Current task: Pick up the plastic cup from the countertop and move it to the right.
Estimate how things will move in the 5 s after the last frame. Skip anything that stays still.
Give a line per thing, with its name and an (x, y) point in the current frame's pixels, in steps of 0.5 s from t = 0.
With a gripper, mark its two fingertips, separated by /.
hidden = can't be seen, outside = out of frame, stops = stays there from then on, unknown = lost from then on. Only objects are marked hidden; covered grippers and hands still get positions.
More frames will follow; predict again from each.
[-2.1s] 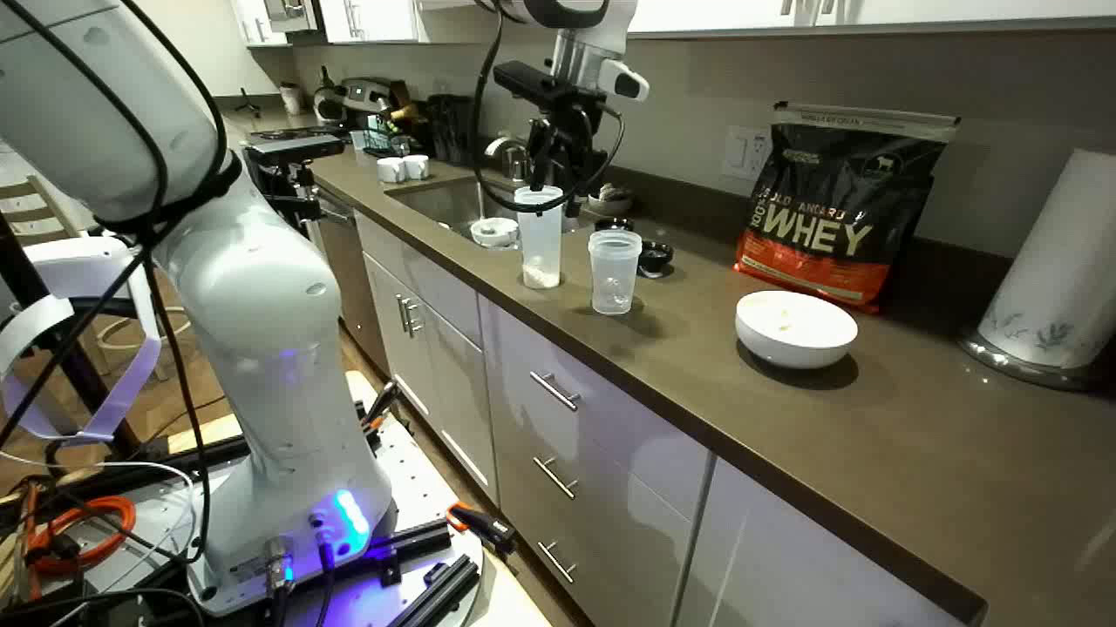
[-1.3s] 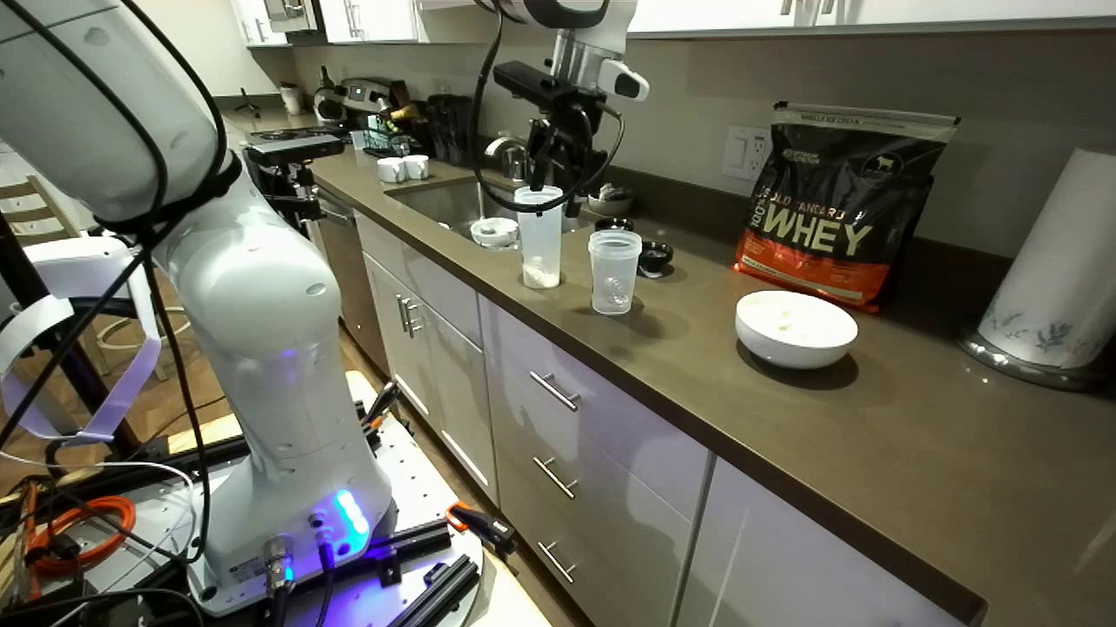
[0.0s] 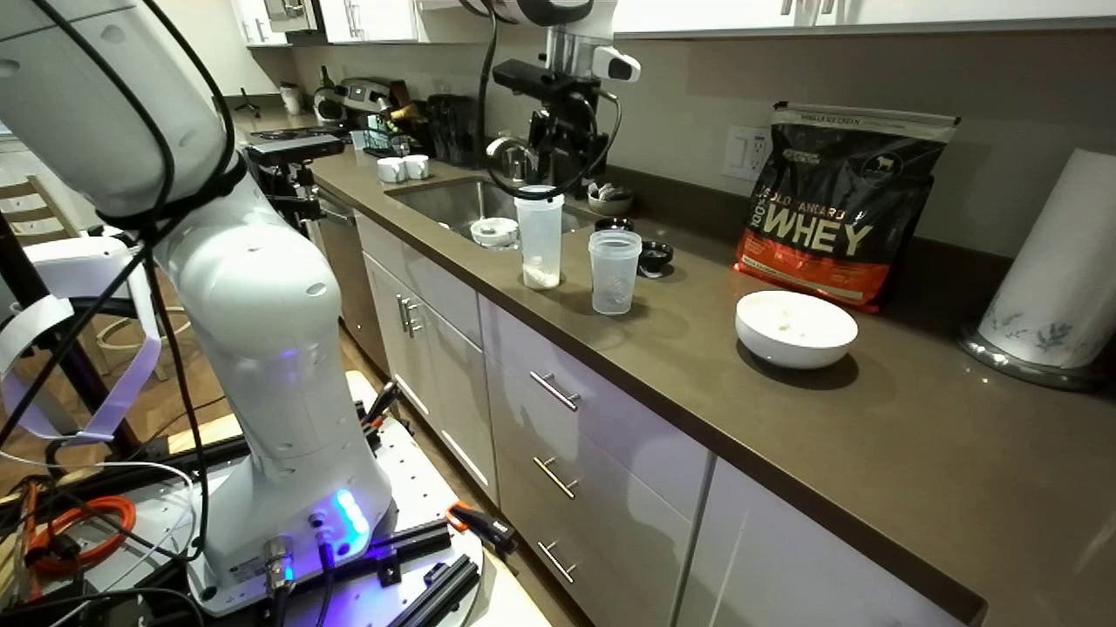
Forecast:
tall translucent plastic cup: (541, 237) (541, 237) (541, 237) (538, 235) (537, 232) (542, 224) (548, 192) (563, 165) (586, 152) (625, 155) (663, 164)
gripper: (580, 198)/(545, 180) (583, 202)/(548, 187) (580, 209)/(552, 198) (567, 212)/(555, 208) (554, 210)/(551, 209) (561, 196)/(558, 196) (568, 159)/(564, 159) (581, 122)/(578, 122) (602, 106)/(598, 107) (636, 108)/(632, 109) (672, 114)/(669, 115)

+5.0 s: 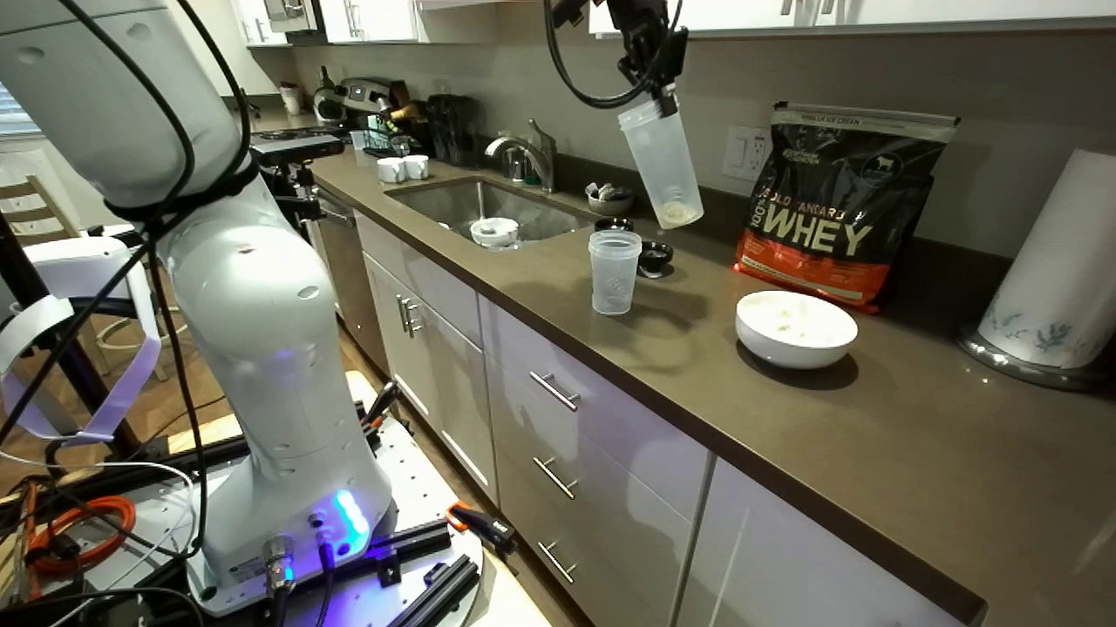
tall translucent plastic cup: (663, 164) (705, 174) (745, 192) (778, 213) (811, 240) (845, 258) (861, 285) (873, 297) (899, 306) (912, 331) (917, 352)
gripper: (672, 114)/(669, 115) (716, 122)/(713, 123) (762, 139)/(759, 139) (793, 167)/(790, 166) (827, 196)/(824, 195) (870, 217)/(866, 215) (891, 254)/(887, 251) (903, 268)/(899, 265) (943, 275)/(937, 272) (967, 306)/(961, 302) (973, 337)/(966, 333)

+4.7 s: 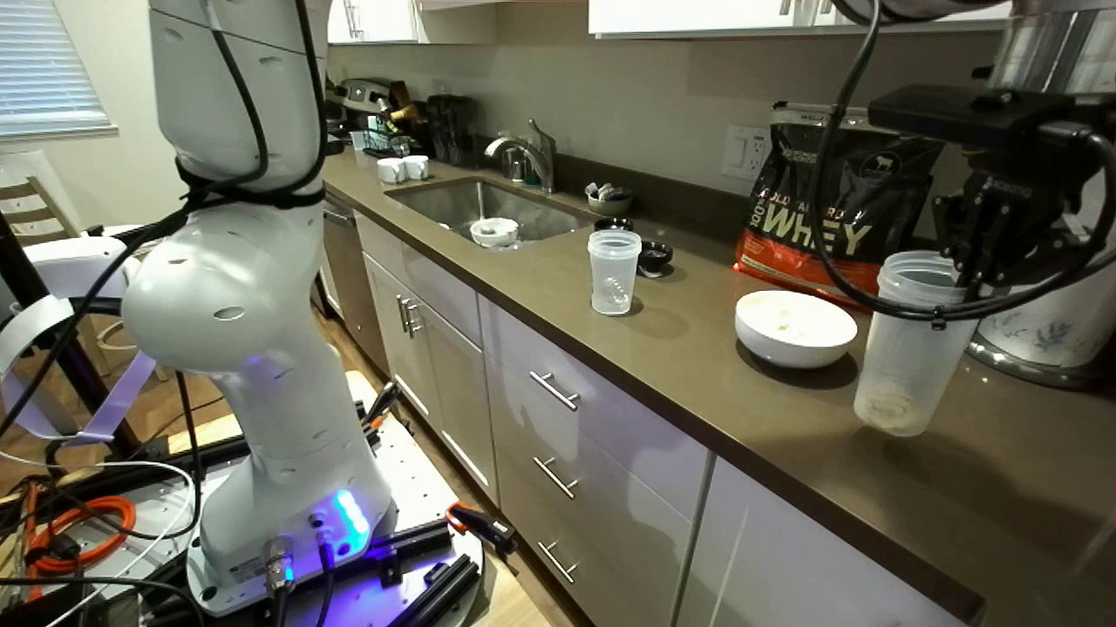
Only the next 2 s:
tall translucent plastic cup: (915, 341) (917, 358) (919, 374) stops
gripper: (970, 319)/(964, 315) (975, 342)/(968, 338) (979, 357)/(972, 352) (981, 364)/(974, 360) (980, 366)/(953, 348)

